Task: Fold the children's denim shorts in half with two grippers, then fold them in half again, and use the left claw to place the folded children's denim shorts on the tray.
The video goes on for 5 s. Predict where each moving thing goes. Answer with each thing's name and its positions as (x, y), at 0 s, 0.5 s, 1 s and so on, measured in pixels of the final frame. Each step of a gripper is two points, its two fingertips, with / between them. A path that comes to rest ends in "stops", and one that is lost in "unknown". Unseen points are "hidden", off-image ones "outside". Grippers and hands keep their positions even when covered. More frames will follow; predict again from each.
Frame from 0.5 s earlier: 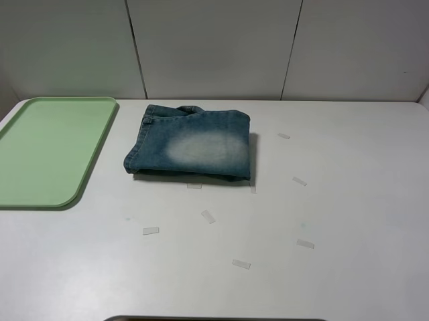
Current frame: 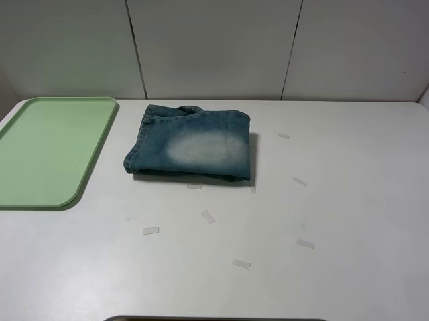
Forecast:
folded denim shorts: (191, 143) (191, 143) (191, 143) (191, 143) (191, 143) (191, 143) (191, 143) (199, 143) (210, 144) (211, 142) (202, 142)
left black gripper: outside outside (125, 100)/(83, 112) (136, 106)/(99, 118) (143, 121)/(108, 131) (149, 133)/(117, 141) (166, 133)/(136, 142) (182, 131)/(154, 142) (199, 129)/(171, 140) (196, 134)/(186, 139) (186, 129)/(179, 134)

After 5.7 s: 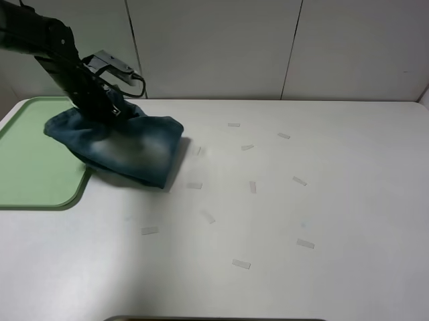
folded denim shorts: (121, 140) (67, 140) (43, 136) stops
left black gripper: (115, 127)/(109, 132) (61, 125)/(55, 130) (38, 120)/(31, 126) (49, 120)/(26, 127) (44, 104)/(14, 110) outside outside outside outside outside outside

